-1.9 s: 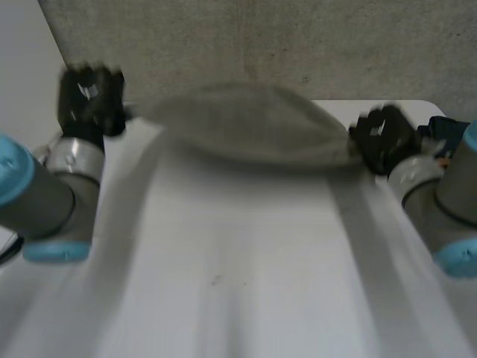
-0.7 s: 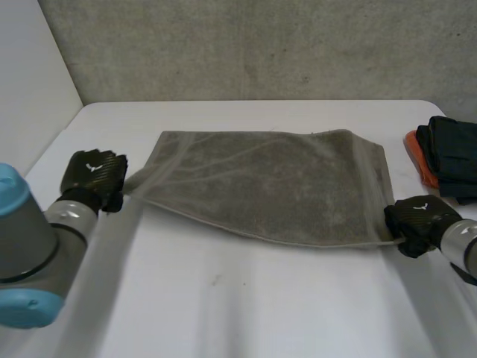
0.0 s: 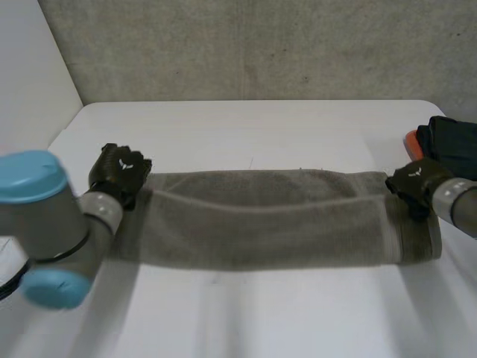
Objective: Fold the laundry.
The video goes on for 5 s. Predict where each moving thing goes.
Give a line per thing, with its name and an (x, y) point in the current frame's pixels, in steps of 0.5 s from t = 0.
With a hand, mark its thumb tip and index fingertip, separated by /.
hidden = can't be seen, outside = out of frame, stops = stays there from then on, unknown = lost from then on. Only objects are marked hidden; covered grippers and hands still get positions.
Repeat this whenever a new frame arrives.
grey towel: (274, 219) (273, 213) (271, 207) (274, 203) (281, 204) (296, 206) (278, 207) (235, 207) (238, 207) (238, 207) (245, 210)
left robot hand: (142, 194)/(148, 179) (152, 200)/(158, 164) (162, 205)/(169, 148) (170, 211)/(177, 141) (170, 216)/(178, 146) (168, 215)/(176, 144) (144, 199)/(148, 127) (105, 177)/(103, 103) (160, 211)/(164, 148) (173, 223)/(180, 159) (164, 220)/(172, 150)
right robot hand: (406, 205)/(389, 188) (405, 221)/(388, 193) (403, 237)/(387, 198) (413, 235)/(404, 201) (421, 229)/(414, 198) (449, 226)/(438, 198) (356, 226)/(336, 200) (168, 235)/(136, 203) (272, 243)/(253, 206) (313, 245)/(299, 205) (321, 241)/(309, 207)

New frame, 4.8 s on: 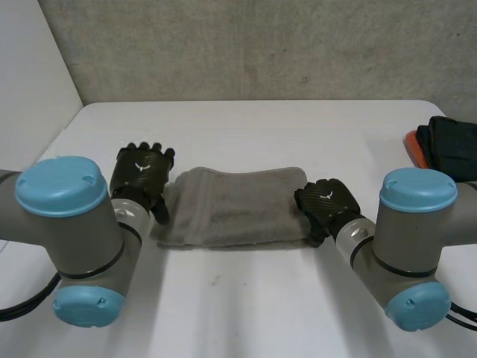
grey towel: (237, 208) (257, 213) (266, 221) (273, 229) (274, 232) (272, 233) (267, 228) (262, 221) (282, 211) (371, 195) (413, 175)
left robot hand: (164, 221)/(171, 152) (164, 218)/(172, 148) (197, 210)/(206, 135) (238, 201)/(248, 121) (264, 231)/(282, 156) (255, 223)/(279, 147) (252, 211)/(285, 132) (251, 202)/(292, 119) (251, 204)/(291, 120) (252, 203)/(292, 119) (254, 200)/(293, 116)
right robot hand: (313, 242)/(299, 203) (333, 238)/(325, 213) (330, 230)/(319, 189) (321, 221)/(306, 157) (320, 232)/(305, 168) (310, 239)/(287, 175) (295, 255)/(271, 192) (281, 261)/(258, 204) (298, 224)/(281, 181) (382, 210)/(366, 164) outside

